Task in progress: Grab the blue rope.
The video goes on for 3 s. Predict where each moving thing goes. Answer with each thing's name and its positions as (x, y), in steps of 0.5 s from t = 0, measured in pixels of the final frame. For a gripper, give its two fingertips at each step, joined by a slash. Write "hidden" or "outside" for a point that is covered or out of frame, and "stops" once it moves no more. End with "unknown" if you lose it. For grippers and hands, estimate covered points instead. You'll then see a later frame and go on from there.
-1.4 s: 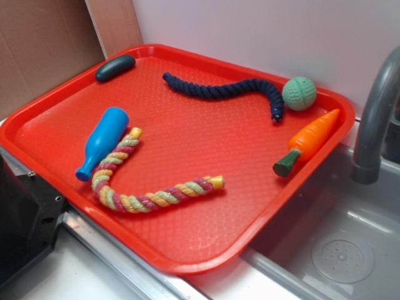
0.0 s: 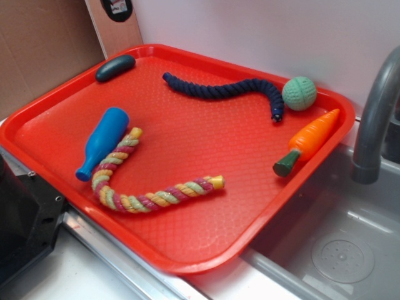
dark blue rope: (232, 91) (232, 91) (232, 91) (232, 91) (222, 82) (197, 59) (182, 46)
black robot gripper: (119, 19)/(127, 1) (143, 34)/(147, 12) (190, 80)/(189, 55) (201, 101)/(201, 76) (194, 97)/(194, 76) (173, 73)/(173, 55) (160, 58)/(160, 43)

